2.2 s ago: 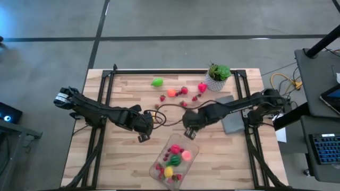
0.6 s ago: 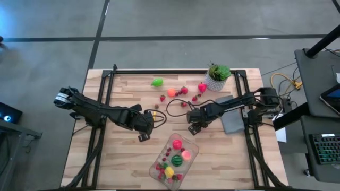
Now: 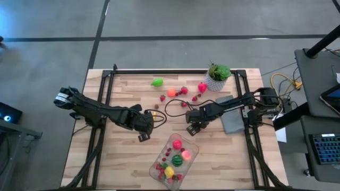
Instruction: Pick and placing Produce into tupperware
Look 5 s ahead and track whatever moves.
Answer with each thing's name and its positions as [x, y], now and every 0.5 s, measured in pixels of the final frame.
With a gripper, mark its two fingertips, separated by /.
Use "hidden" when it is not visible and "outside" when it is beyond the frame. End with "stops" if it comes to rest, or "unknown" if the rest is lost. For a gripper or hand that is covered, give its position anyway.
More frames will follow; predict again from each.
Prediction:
robot's left gripper: [147, 123]/[147, 123] [147, 123]/[147, 123] [148, 123]/[148, 123] [148, 122]/[148, 122] [146, 109]/[150, 112] [151, 113]/[156, 116] [151, 116]/[156, 118] [153, 117]/[154, 118] [159, 118]/[159, 119] [171, 138]/[171, 139] [172, 152]/[173, 154]
robot's right gripper: [196, 129]/[199, 127] [187, 126]/[190, 123] [185, 148]/[186, 144] [180, 149]/[182, 143] [189, 134]/[193, 127] [192, 132]/[196, 125] [193, 132]/[197, 125] [193, 132]/[197, 125] [193, 132]/[198, 125] [201, 117]/[207, 112] [205, 112]/[211, 107]

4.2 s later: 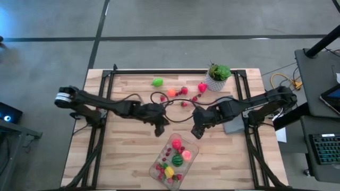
robot's left gripper: [170, 123]/[170, 123] [170, 151]/[170, 152] [171, 149]/[174, 153] [157, 123]/[162, 127] [150, 98]/[154, 103] [148, 94]/[152, 99] stops
robot's right gripper: [194, 129]/[199, 122] [203, 113]/[209, 108] [205, 116]/[211, 110] [205, 114]/[211, 108] [204, 101]/[212, 99] [200, 89]/[207, 90] [200, 86]/[206, 90] [203, 81]/[208, 87] [201, 84]/[206, 89] [201, 84]/[207, 89] [199, 86]/[206, 91]

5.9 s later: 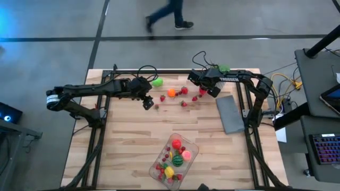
pink-red pomegranate: [203, 90] [203, 91] [203, 91] [198, 93] hidden [185, 147] [185, 148] stops
robot's left gripper: [148, 92]/[152, 98] [148, 92]/[152, 97] [148, 92]/[152, 97] [148, 92]/[152, 98] [148, 92]/[152, 98] [148, 92]/[151, 98] [148, 94]/[152, 100] [148, 93]/[152, 98] [150, 86]/[153, 91] [156, 80]/[160, 85] [155, 79]/[159, 84]
robot's right gripper: [201, 85]/[208, 90] [201, 87]/[208, 92] [201, 88]/[208, 92] [195, 89]/[202, 92] [186, 103]/[194, 102] [184, 133]/[191, 127] [182, 153]/[188, 145] [180, 150]/[188, 139] [185, 123]/[194, 113] [189, 107]/[200, 99] [191, 103]/[202, 96]

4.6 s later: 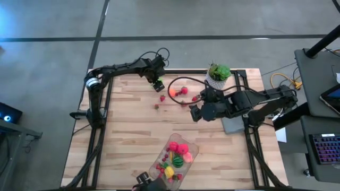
green lime: [157, 82] [157, 82] [156, 83] [156, 83] [155, 83] [156, 83] [156, 82] [159, 87] [162, 93] [166, 100] [169, 126]
robot's left gripper: [156, 81]/[159, 86] [155, 78]/[159, 83] [157, 79]/[160, 84] [156, 80]/[159, 85] [152, 77]/[158, 84] [152, 77]/[159, 84] [151, 80]/[158, 86] [154, 79]/[159, 84] [155, 80]/[159, 85] [165, 93]/[166, 99] [170, 125]/[170, 132]
robot's right gripper: [190, 106]/[200, 98] [191, 102]/[202, 95] [191, 101]/[202, 94] [194, 101]/[204, 93] [195, 101]/[205, 93] [195, 102]/[205, 93] [195, 102]/[206, 93] [195, 102]/[206, 93] [195, 102]/[206, 93] [195, 98]/[206, 90] [197, 97]/[208, 89]

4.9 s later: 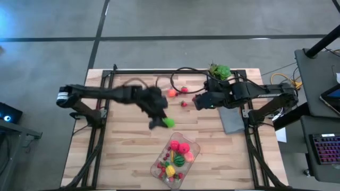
green lime: [168, 123] [174, 139] [175, 152] [171, 156] stops
robot's left gripper: [168, 120]/[168, 127] [172, 143]/[174, 150] [173, 148]/[178, 154] [174, 145]/[179, 152] [166, 116]/[171, 124] [152, 98]/[158, 105] [154, 102]/[159, 109] [155, 102]/[160, 109] [154, 100]/[158, 108] [152, 101]/[157, 107] [150, 99]/[156, 106]
robot's right gripper: [196, 95]/[208, 88] [205, 109]/[214, 98] [206, 118]/[214, 106] [207, 111]/[215, 99] [207, 101]/[217, 90] [206, 95]/[217, 86] [202, 103]/[213, 94] [199, 99]/[209, 91] [202, 103]/[203, 92] [198, 90]/[201, 81] [202, 97]/[202, 88]

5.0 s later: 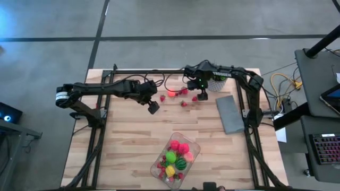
small dark berry: hidden hidden hidden hidden hidden hidden hidden hidden [184, 145] [181, 152] [180, 154]
robot's left gripper: [150, 99]/[156, 106] [150, 97]/[156, 105] [147, 99]/[153, 107] [146, 100]/[152, 107] [145, 101]/[151, 108] [145, 101]/[151, 108] [145, 101]/[150, 108] [147, 100]/[151, 108] [150, 99]/[154, 107] [150, 102]/[153, 110] [154, 104]/[152, 114]
robot's right gripper: [202, 97]/[202, 88] [200, 97]/[199, 88] [200, 100]/[199, 91] [200, 99]/[199, 91] [199, 98]/[198, 92] [198, 97]/[199, 95] [193, 98]/[194, 96] [188, 125]/[188, 123] [184, 146]/[184, 145] [181, 148]/[181, 145] [183, 124]/[185, 118]

